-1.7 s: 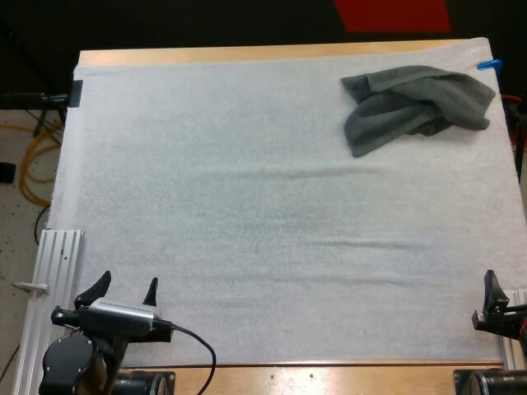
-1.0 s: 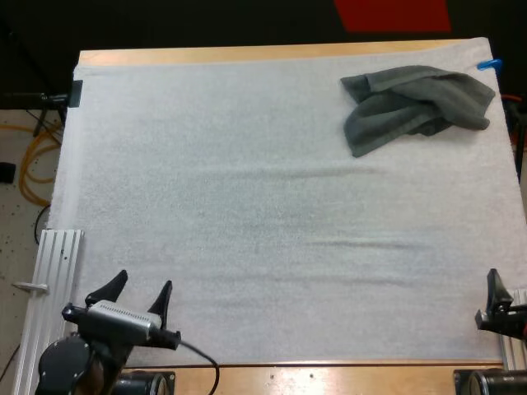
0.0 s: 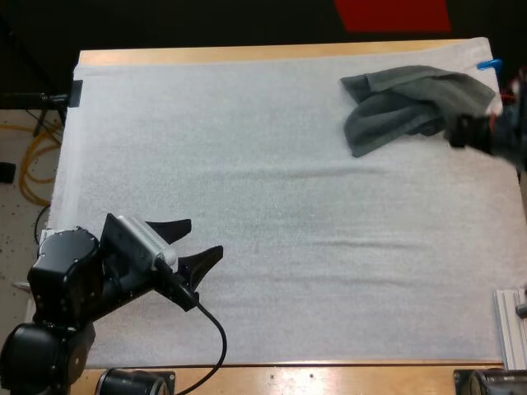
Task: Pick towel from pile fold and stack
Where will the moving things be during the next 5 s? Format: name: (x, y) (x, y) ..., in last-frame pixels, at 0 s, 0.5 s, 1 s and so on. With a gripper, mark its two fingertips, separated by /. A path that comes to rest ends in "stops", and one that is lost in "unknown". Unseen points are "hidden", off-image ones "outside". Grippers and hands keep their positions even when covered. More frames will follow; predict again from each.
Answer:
dark grey striped towel: (420, 95) (420, 95) (420, 95) (419, 89) (417, 68) (381, 104) (316, 177) (298, 178) (300, 190) (303, 202) (303, 202)
crumpled dark grey towel: (405, 116) (405, 116) (407, 116) (410, 115) (408, 114) (384, 161) (335, 226) (317, 220) (327, 226) (336, 232) (336, 233)
robot's left gripper: (192, 228)/(220, 250) (192, 229)/(220, 249) (193, 231)/(220, 247) (206, 222)/(230, 234) (190, 209)/(219, 226) (168, 240)/(200, 263) (153, 238)/(188, 258) (163, 259)/(195, 277) (164, 278)/(195, 294) (159, 276)/(192, 291) (158, 276)/(191, 291)
robot's right gripper: (453, 122)/(503, 109) (439, 88)/(482, 76) (425, 113)/(463, 102) (443, 106)/(452, 103) (457, 43)/(468, 38) (401, 112)/(411, 105) (331, 192)/(338, 183) (308, 192)/(337, 155) (351, 226)/(381, 191) (346, 241)/(376, 211) (328, 244)/(357, 220)

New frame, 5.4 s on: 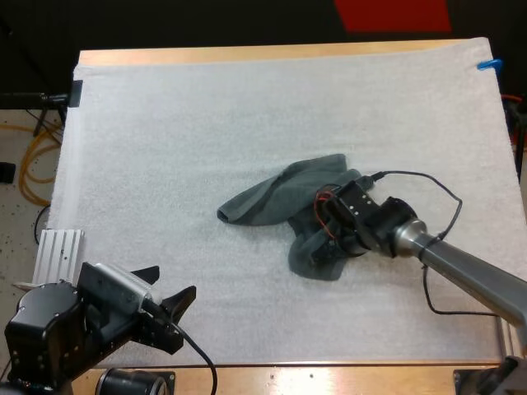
crumpled dark grey towel: (337, 235) (373, 224) (397, 189) (433, 97) (453, 61) (450, 62) (435, 79) (432, 83) stops
robot's right gripper: (343, 237)/(345, 235) (386, 215)/(387, 214) (417, 188)/(418, 187) (450, 81)/(452, 80) (473, 30)/(475, 30) (472, 22)/(498, 20) (462, 30)/(511, 21) (455, 118)/(502, 109) (410, 222)/(442, 219) (378, 230)/(406, 230) (354, 233)/(380, 238)

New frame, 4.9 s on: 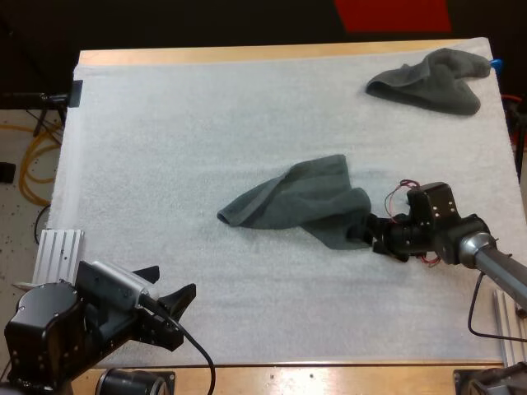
dark grey striped towel: (303, 202) (305, 203) (316, 221) (333, 249) (336, 258) (336, 258) (336, 258) (336, 258) (336, 258) (351, 227) (366, 206)
robot's right gripper: (354, 235)/(381, 238) (363, 237)/(369, 238) (377, 286)/(378, 286) (391, 309)/(392, 309) (382, 327)/(417, 310) (362, 264)/(398, 249) (371, 211)/(399, 203) (366, 206)/(392, 198) (373, 208)/(375, 208) (380, 166)/(382, 166) (430, 133)/(432, 132)

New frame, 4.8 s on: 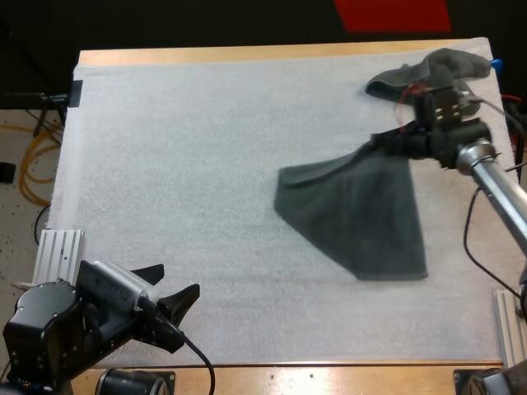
dark grey striped towel: (361, 209) (375, 202) (372, 195) (319, 227) (280, 255) (269, 273) (265, 285) (264, 287) stops
robot's left gripper: (163, 275)/(194, 289) (163, 275)/(194, 289) (163, 275)/(194, 289) (162, 274)/(194, 289) (162, 274)/(194, 289) (162, 266)/(194, 283) (155, 244)/(190, 255) (177, 208)/(210, 214) (182, 206)/(214, 211) (182, 207)/(214, 212) (188, 204)/(219, 208)
robot's right gripper: (410, 137)/(411, 136) (433, 131)/(434, 131) (393, 127)/(395, 126) (273, 211)/(275, 210) (218, 266)/(219, 265) (205, 301)/(209, 293) (225, 259)/(251, 226) (313, 191)/(349, 173) (313, 211)/(344, 199) (321, 218)/(334, 213) (348, 225)/(348, 225)

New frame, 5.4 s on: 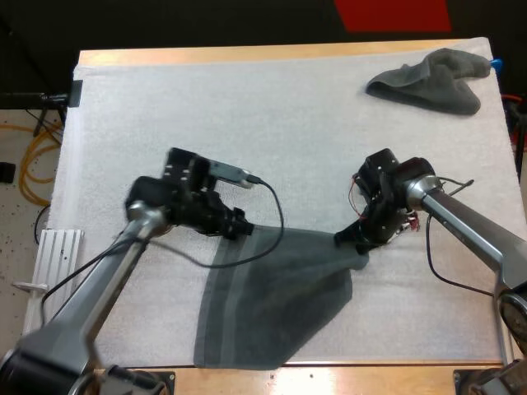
dark grey striped towel: (271, 290) (279, 275) (287, 260) (293, 269) (297, 294) (296, 286) (291, 249) (293, 238) stops
robot's left gripper: (225, 214)/(255, 218) (238, 223)/(265, 227) (251, 217)/(252, 217) (232, 179)/(233, 179) (230, 248)/(230, 248) (229, 218)/(230, 218) (242, 176)/(243, 176) (237, 154)/(245, 155) (218, 109)/(243, 115) (162, 160)/(193, 168) (132, 258)/(176, 268)
robot's right gripper: (366, 244)/(367, 243) (369, 251)/(369, 250) (367, 230)/(368, 230) (397, 170)/(397, 170) (398, 250)/(398, 250) (387, 231)/(387, 231) (375, 175)/(376, 175) (368, 167)/(386, 162) (368, 118)/(402, 108) (409, 158)/(450, 146) (443, 237)/(485, 225)

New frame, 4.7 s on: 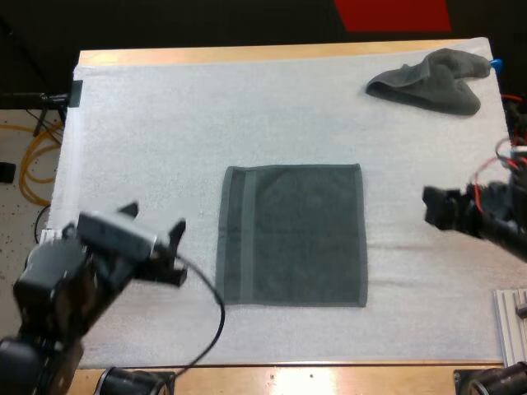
robot's left gripper: (141, 209)/(183, 220) (134, 267)/(178, 276) (153, 266)/(192, 272) (155, 261)/(195, 267) (156, 261)/(195, 267) (186, 273)/(219, 274) (214, 279)/(245, 273) (221, 289)/(250, 283) (239, 290)/(241, 289) (230, 304)/(231, 304) (236, 279)/(236, 279)
robot's right gripper: (428, 194)/(470, 181) (439, 267)/(479, 258) (399, 297)/(429, 293) (359, 294)/(384, 294) (344, 288)/(364, 290) (359, 286)/(359, 286) (359, 287)/(359, 287) (359, 287)/(359, 287) (359, 287)/(359, 287) (360, 278)/(360, 278) (362, 268)/(362, 268)

